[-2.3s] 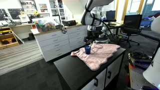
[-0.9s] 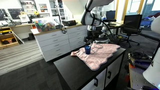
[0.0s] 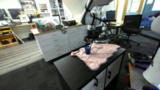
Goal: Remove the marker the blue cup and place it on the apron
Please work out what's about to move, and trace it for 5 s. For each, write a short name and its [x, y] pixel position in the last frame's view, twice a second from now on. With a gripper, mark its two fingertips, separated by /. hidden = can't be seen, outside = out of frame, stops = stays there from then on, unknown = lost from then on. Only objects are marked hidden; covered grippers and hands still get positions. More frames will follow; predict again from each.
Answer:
marker with red cap: [89, 48] [89, 48] [89, 48] [89, 48] [89, 48] [90, 47] [90, 47] [90, 46] [89, 45] [89, 45] [89, 43]
gripper: [92, 43]/[87, 44] [93, 43]/[87, 44] [94, 43]/[88, 45] [94, 44]/[88, 45] [95, 44]/[89, 46] [94, 45]/[91, 46] [92, 46]/[91, 46] [92, 45]/[91, 46] [91, 44]/[90, 45] [92, 44]/[90, 44] [91, 42]/[90, 43]

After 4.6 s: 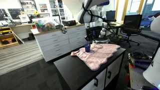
marker with red cap: [89, 44] [89, 42] [89, 40] [89, 38] [91, 38] [93, 39] [94, 41] [95, 44] [96, 46] [97, 46] [97, 47]
gripper: [92, 44]/[91, 44] [91, 42]/[90, 42] [91, 39]/[90, 39] [92, 37]/[91, 37] [94, 37]/[93, 38] [95, 39]/[94, 39] [97, 40]/[96, 41] [98, 43]/[96, 43] [99, 45]/[97, 45] [99, 45]/[98, 46] [100, 47]/[99, 47]

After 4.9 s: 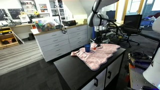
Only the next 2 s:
marker with red cap: [97, 46] [98, 48] [98, 50] [98, 52] [98, 52]
gripper: [100, 46]/[99, 47] [102, 48]/[100, 49] [104, 48]/[100, 50] stops

